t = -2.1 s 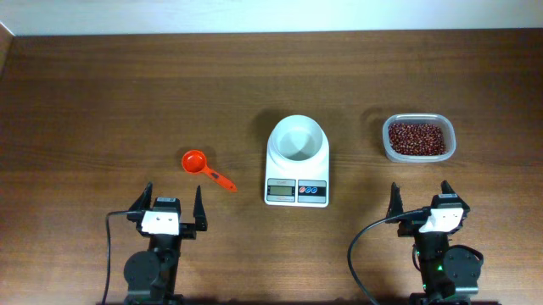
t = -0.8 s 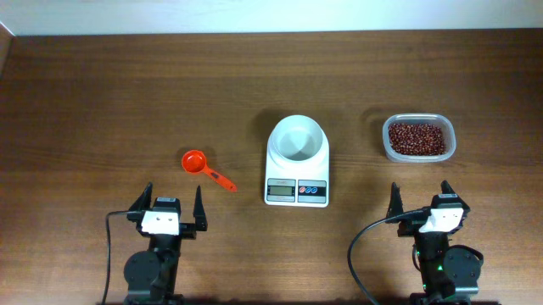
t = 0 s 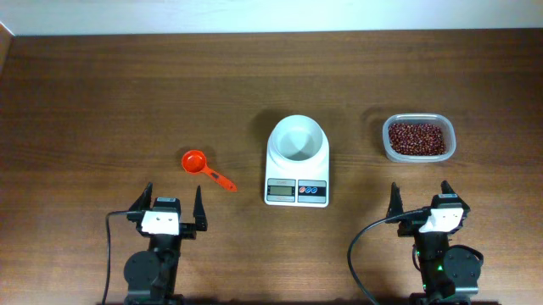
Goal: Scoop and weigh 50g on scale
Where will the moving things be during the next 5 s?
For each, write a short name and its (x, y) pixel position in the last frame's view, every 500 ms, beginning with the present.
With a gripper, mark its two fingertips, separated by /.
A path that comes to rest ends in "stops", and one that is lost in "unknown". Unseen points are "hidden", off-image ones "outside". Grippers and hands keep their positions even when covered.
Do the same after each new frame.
robot's left gripper: (152, 184)/(198, 187) (150, 183)/(197, 185) (117, 177)/(175, 176) (74, 199)/(141, 188) (52, 136)/(129, 130) (99, 107)/(166, 116) (160, 131)/(209, 144) (149, 153)/(193, 137) (164, 162)/(198, 137) (173, 183)/(200, 159) (178, 179)/(199, 159)

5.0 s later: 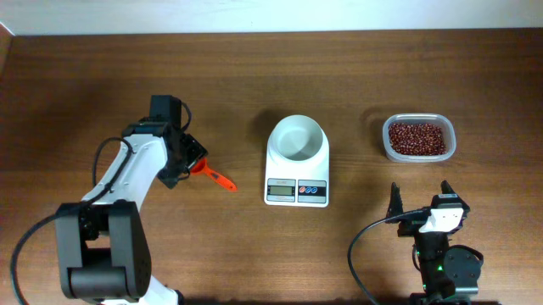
orange measuring scoop: (206, 169) (206, 169) (206, 169) (206, 170) (206, 170) (207, 169) (205, 173) (196, 181) (187, 189) (199, 195) (226, 199)
robot's left gripper: (177, 178)/(198, 158) (182, 170)/(195, 157) (185, 178)/(195, 167) (186, 170)/(194, 162) (185, 167)/(187, 165) (181, 181)/(191, 167) (186, 179)/(188, 176) (178, 181)/(178, 181) (159, 184)/(159, 183) (176, 197)/(176, 197) (204, 207)/(204, 207)
robot's right gripper: (395, 184)/(441, 182) (395, 184)/(441, 182) (395, 184)/(441, 182) (395, 184)/(441, 182) (395, 184)/(441, 182) (395, 184)/(441, 182) (395, 184)/(441, 182) (395, 184)/(441, 182) (385, 185)/(424, 183) (341, 236)/(351, 216) (347, 228)/(349, 218)

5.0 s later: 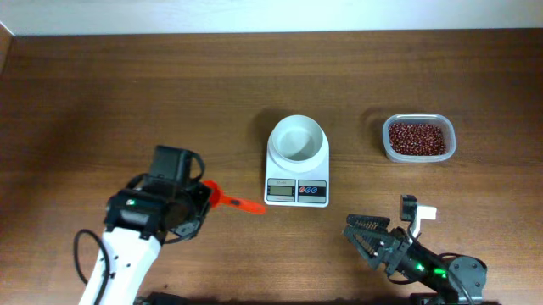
orange measuring scoop: (226, 199) (238, 195) (237, 201) (247, 206) (267, 209) (270, 210) stops
robot's left gripper: (204, 207)/(204, 207) (216, 203)/(216, 203) (215, 211)/(215, 210) (226, 213)/(226, 213) (244, 212)/(244, 212) (247, 212)/(247, 212) (251, 214)/(251, 214) stops
robot's right gripper: (347, 228)/(349, 218) (320, 219)/(328, 215) (271, 218)/(279, 202) (271, 212)/(276, 206) (272, 213)/(276, 209) stops

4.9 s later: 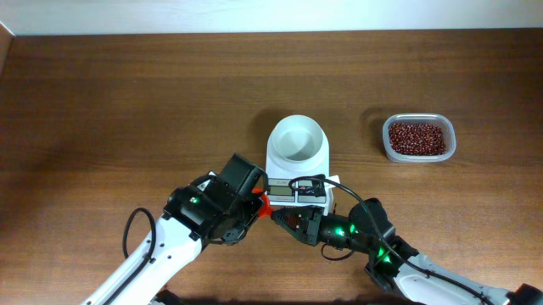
orange measuring scoop: (273, 211) (273, 211) (273, 211) (275, 215) (293, 208) (333, 180) (373, 153) (375, 119) (352, 81) (354, 75) (388, 138)
robot's left gripper: (250, 216)/(250, 215) (250, 216)/(250, 216) (249, 215)/(249, 215) (247, 218)/(249, 217) (229, 233)/(258, 205) (227, 234)/(260, 203) (257, 194)/(257, 194) stops
robot's right gripper: (274, 214)/(276, 214) (274, 214)/(276, 213) (274, 214)/(276, 213) (275, 214)/(275, 214) (288, 213)/(288, 213) (368, 174)/(368, 174) (400, 163)/(400, 163) (411, 104)/(411, 104) (356, 85)/(356, 85) (355, 78)/(355, 78) (390, 142)/(390, 142)

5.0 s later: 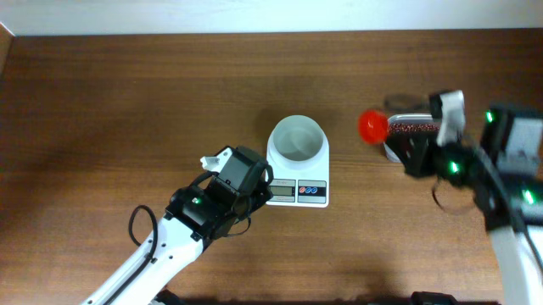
orange measuring scoop: (388, 138) (423, 188) (420, 189) (418, 186) stops
robot's left gripper: (258, 190)/(258, 190) (266, 182)/(266, 182) (322, 187)/(322, 187) (306, 188)/(306, 188) (302, 189)/(302, 189) (303, 188)/(303, 188) (304, 188)/(304, 188) (304, 188)/(304, 188) (303, 188)/(303, 188) (300, 192)/(300, 192) (306, 192)/(306, 192)
robot's right gripper: (390, 142)/(390, 142) (421, 194)/(422, 194) (418, 193)/(418, 193) (414, 187)/(415, 187) stops

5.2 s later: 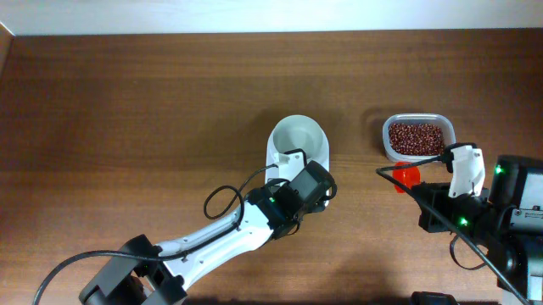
orange measuring scoop: (416, 188) (416, 184) (416, 178) (415, 172) stops
robot's left gripper: (308, 189)/(308, 189) (288, 194)/(327, 188) (304, 186)/(304, 186) (303, 190)/(303, 190) (303, 188)/(303, 188) stops
robot's right gripper: (413, 189)/(413, 189) (413, 189)/(414, 189) (412, 180)/(412, 180) (410, 175)/(410, 175) stops

